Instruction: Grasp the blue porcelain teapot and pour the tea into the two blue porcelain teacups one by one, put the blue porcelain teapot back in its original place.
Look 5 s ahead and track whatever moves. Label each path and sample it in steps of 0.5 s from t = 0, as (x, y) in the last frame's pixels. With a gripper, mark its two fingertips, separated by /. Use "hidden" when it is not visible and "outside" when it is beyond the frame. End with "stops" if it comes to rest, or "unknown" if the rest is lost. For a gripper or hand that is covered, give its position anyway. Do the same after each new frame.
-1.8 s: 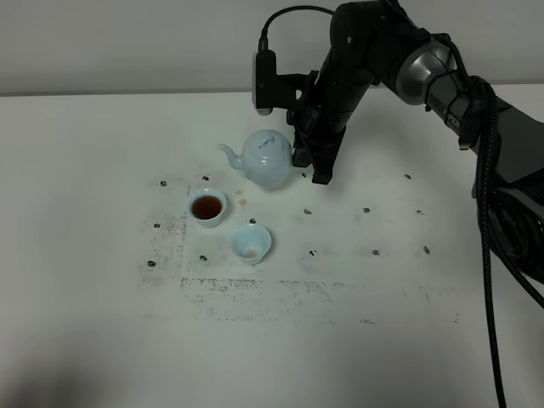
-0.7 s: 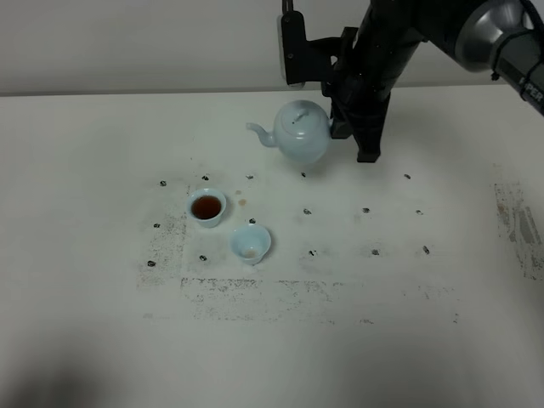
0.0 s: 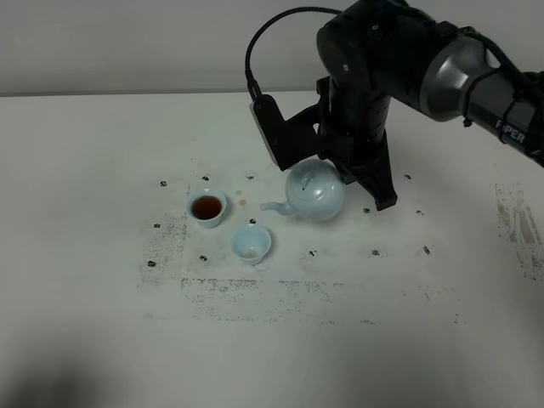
pale blue porcelain teapot: (313, 190) (313, 205) (297, 201) (289, 195) (288, 195) (287, 192) (284, 190) (287, 192) (283, 193) (282, 193) (287, 194)
black robot gripper: (348, 183)/(345, 176) (347, 193)/(344, 186) (330, 188)/(328, 181) (321, 180)/(318, 173) (319, 178)/(317, 171) (316, 172)/(314, 165) (312, 168)/(310, 162) (315, 171)/(313, 164) (310, 170)/(307, 163) (309, 170)/(306, 163) (314, 171)/(312, 165)

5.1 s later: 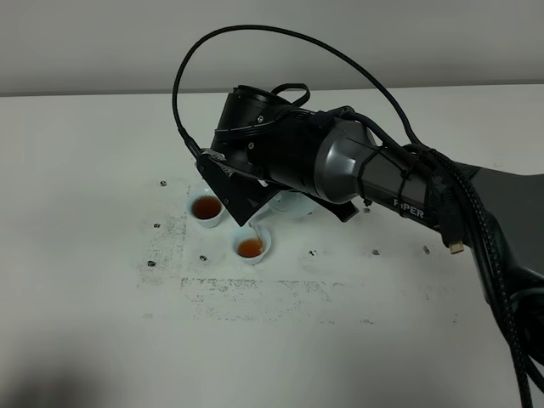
pale blue porcelain teapot: (288, 194) (280, 190) (276, 187) (275, 185) (278, 188) (281, 192) (281, 189) (277, 191) stops
black robot gripper: (315, 172)/(313, 165) (305, 167)/(303, 160) (300, 164)/(298, 157) (300, 162)/(298, 156) (302, 165)/(299, 158) (304, 168)/(302, 161) (304, 166)/(301, 159) (299, 168)/(296, 161) (298, 168)/(295, 161) stops

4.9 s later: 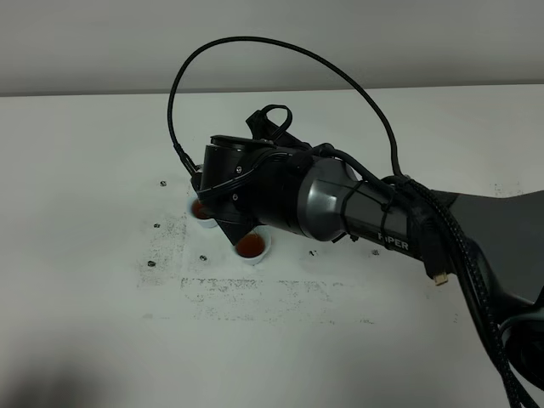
pale blue porcelain teapot: (276, 196) (272, 196) (272, 196) (274, 200) (300, 200) (314, 205) (305, 201) (299, 198) (303, 187) (337, 180) (391, 192)
black robot gripper: (298, 172)/(295, 165) (293, 171)/(290, 164) (292, 171)/(290, 164) (296, 176)/(293, 169) (330, 186)/(329, 179) (346, 206)/(346, 198) (336, 205)/(337, 198) (330, 204)/(331, 197) (335, 195)/(336, 188) (370, 192)/(372, 185) (421, 211)/(425, 205)

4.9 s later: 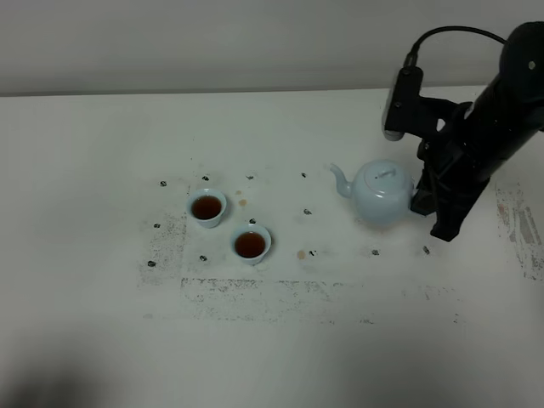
pale blue porcelain teapot: (381, 192) (440, 195) (432, 215) (434, 225) (439, 225) (439, 225) (438, 226) (437, 227) (433, 232) (431, 236) (432, 236)
black robot gripper: (412, 211)/(416, 204) (466, 215)/(471, 209) (458, 236)/(462, 230) (460, 245)/(464, 239) (464, 245)/(468, 239) (463, 246)/(468, 240) (462, 247)/(467, 241) (461, 248)/(465, 242) (457, 253)/(461, 247) (451, 258)/(463, 245) (464, 220)/(470, 200)

